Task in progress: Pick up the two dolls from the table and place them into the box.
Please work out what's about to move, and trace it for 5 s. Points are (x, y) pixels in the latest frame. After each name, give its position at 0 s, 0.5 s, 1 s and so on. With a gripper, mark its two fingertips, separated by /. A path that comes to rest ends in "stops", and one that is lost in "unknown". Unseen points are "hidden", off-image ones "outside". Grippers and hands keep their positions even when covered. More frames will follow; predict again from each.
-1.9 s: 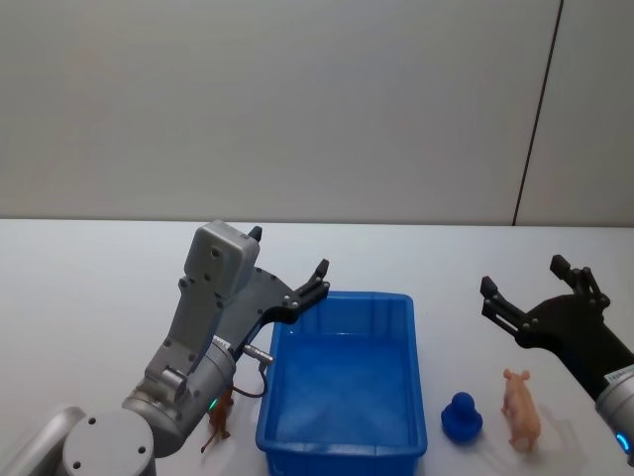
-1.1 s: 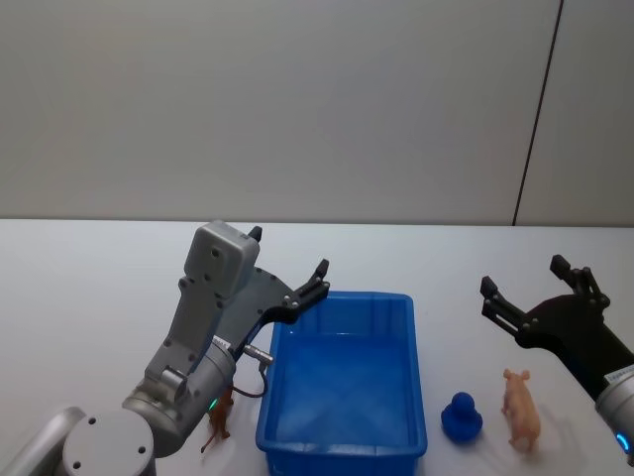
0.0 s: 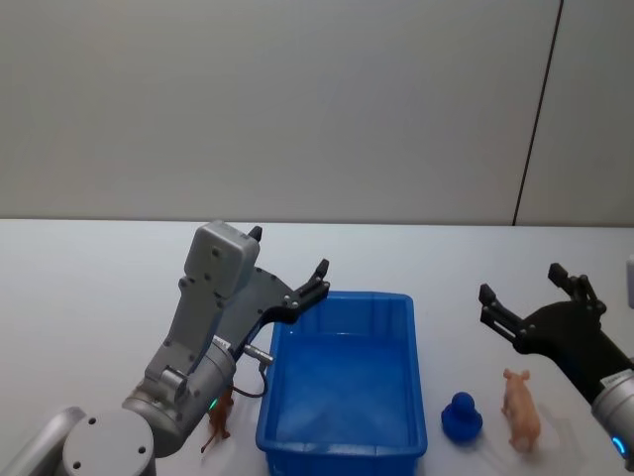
pink toy pig: (521, 410) (521, 410) (521, 410) (521, 410) (521, 409) (515, 401) (491, 367) (458, 344) (391, 362) (336, 377) (336, 377)
robot's right gripper: (482, 296)/(547, 274) (480, 324)/(543, 304) (487, 359)/(550, 342) (492, 394)/(555, 378) (498, 417)/(547, 404) (504, 420)/(527, 414) (490, 388)/(514, 381) (445, 353)/(468, 343) (375, 347)/(399, 332) (321, 357)/(369, 325) (349, 356)/(402, 325)

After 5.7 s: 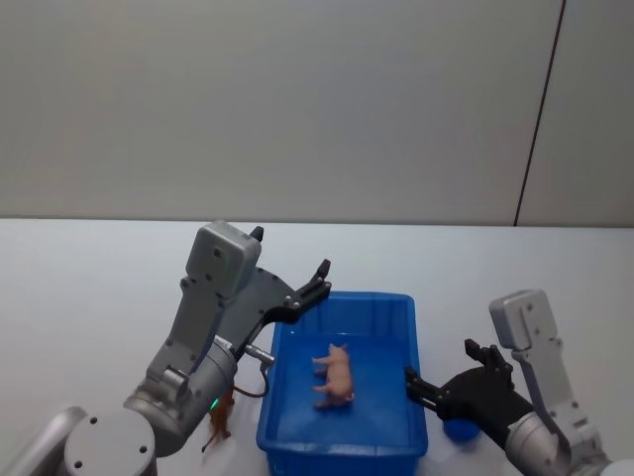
blue rubber duck: (462, 417) (462, 417) (462, 417) (460, 413) (457, 407) (438, 363) (402, 317) (384, 333) (376, 342) (373, 346) (373, 346)
robot's right gripper: (407, 376)/(463, 349) (428, 397)/(484, 372) (440, 412)/(495, 388) (442, 407)/(476, 391) (442, 395)/(457, 388) (429, 348)/(441, 342) (388, 310)/(402, 303) (347, 334)/(385, 311) (368, 343)/(423, 314) (436, 345)/(496, 322) (475, 349)/(538, 329)

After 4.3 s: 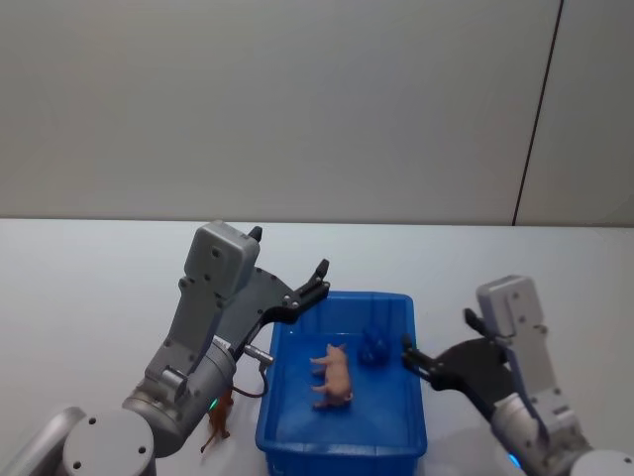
brown toy lion: (221, 393) (221, 393) (221, 393) (221, 393) (221, 393) (221, 393) (221, 393) (221, 393) (218, 389) (232, 347) (267, 307)
robot's left gripper: (256, 230)/(319, 261) (256, 230)/(320, 261) (245, 238)/(309, 265) (215, 268)/(279, 288) (195, 303)/(256, 317) (188, 324)/(246, 334) (186, 338)/(243, 344) (198, 353)/(236, 355) (206, 357)/(229, 358) (221, 312)/(245, 315) (265, 270)/(288, 277)
robot's right gripper: (408, 344)/(466, 318) (465, 348)/(528, 328) (484, 350)/(549, 331) (490, 350)/(555, 332) stops

